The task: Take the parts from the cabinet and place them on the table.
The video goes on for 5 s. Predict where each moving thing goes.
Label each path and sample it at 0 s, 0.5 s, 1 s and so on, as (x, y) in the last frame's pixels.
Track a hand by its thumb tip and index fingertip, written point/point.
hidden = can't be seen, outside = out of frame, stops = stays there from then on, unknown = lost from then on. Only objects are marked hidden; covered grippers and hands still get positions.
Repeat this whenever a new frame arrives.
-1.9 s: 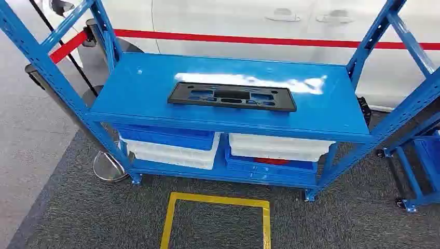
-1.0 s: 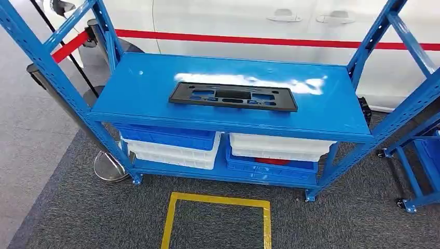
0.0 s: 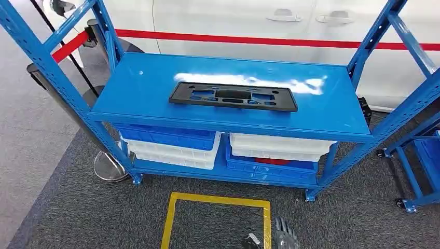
black license plate holder: (233, 96) (233, 96) (233, 96) (233, 96) (233, 98) (232, 105) (235, 110) (243, 112) (252, 114) (253, 115) (247, 115)
right robot hand: (264, 246)/(277, 219) (251, 218)/(263, 185) (234, 186)/(240, 150) (223, 172)/(226, 135) (221, 176)/(223, 140) (221, 180)/(221, 143) (222, 177)/(221, 141) (224, 166)/(220, 131) (226, 154)/(220, 121) (235, 146)/(231, 118) (242, 144)/(238, 118)

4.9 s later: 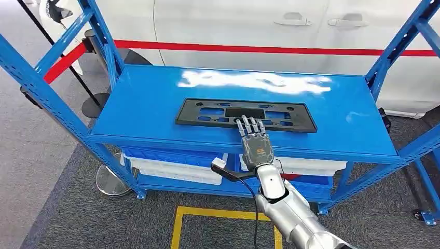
black license plate holder: (246, 115) (249, 115) (251, 117) (252, 118) (250, 125) (249, 133) (247, 134) (245, 128) (244, 121) (259, 99) (301, 54)
right robot hand: (242, 145)/(238, 120) (244, 140)/(238, 109) (244, 140)/(238, 109) (244, 140)/(238, 110) (244, 144)/(238, 114) (244, 148)/(239, 117) (244, 148)/(240, 119) (244, 142)/(242, 118) (244, 136)/(245, 116) (258, 116)/(265, 102) (292, 77)/(311, 67)

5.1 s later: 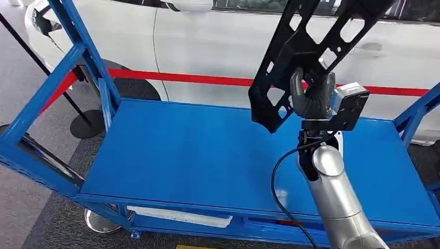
black license plate holder: (309, 45) (303, 44) (297, 42) (291, 40) (289, 42) (286, 44) (287, 46) (294, 49) (306, 53) (315, 71) (320, 87)
right robot hand: (299, 69)/(320, 61) (294, 66)/(315, 58) (289, 63)/(310, 55) (284, 61)/(305, 52) (281, 63)/(302, 54) (279, 66)/(299, 56) (279, 68)/(300, 58) (285, 68)/(307, 59) (293, 75)/(315, 66) (300, 101)/(320, 91) (306, 123)/(325, 114)

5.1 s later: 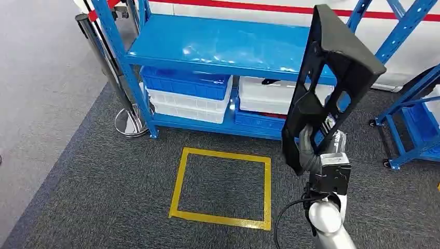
black license plate holder: (322, 89) (337, 89) (365, 97) (373, 105) (352, 105) (343, 112) (349, 121) (360, 125) (371, 130) (377, 130) (381, 129)
right robot hand: (307, 126)/(327, 117) (321, 123)/(340, 115) (347, 125)/(368, 122) (357, 131)/(378, 129) (339, 126)/(358, 121) (332, 129)/(350, 123) (338, 138)/(355, 132) (348, 147)/(366, 140) (357, 155)/(376, 149) (362, 156)/(381, 150) (366, 156)/(385, 150)

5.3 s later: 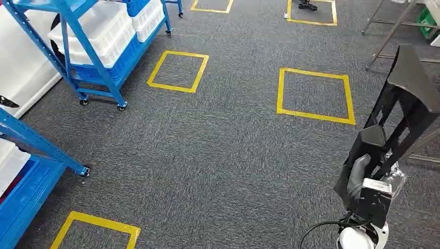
black license plate holder: (384, 128) (388, 126) (392, 124) (397, 122) (407, 122) (411, 122) (412, 120) (415, 114) stops
right robot hand: (368, 155)/(388, 150) (370, 154)/(391, 149) (373, 152)/(395, 148) (377, 151)/(400, 148) (385, 153)/(409, 152) (390, 152)/(414, 152) (392, 149)/(415, 150) (394, 142)/(417, 143) (395, 138)/(420, 138) (396, 140)/(420, 139) (397, 141)/(421, 140)

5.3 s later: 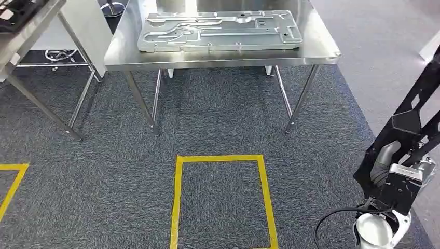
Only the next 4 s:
black license plate holder: (417, 114) (415, 118) (411, 121) (406, 102) (433, 29) (400, 49) (308, 87) (256, 83) (273, 62)
right robot hand: (398, 142)/(421, 141) (397, 147)/(418, 146) (395, 150)/(415, 147) (385, 143)/(408, 141) outside outside (293, 94)/(289, 79) (243, 92)/(237, 79) (256, 72)/(251, 58)

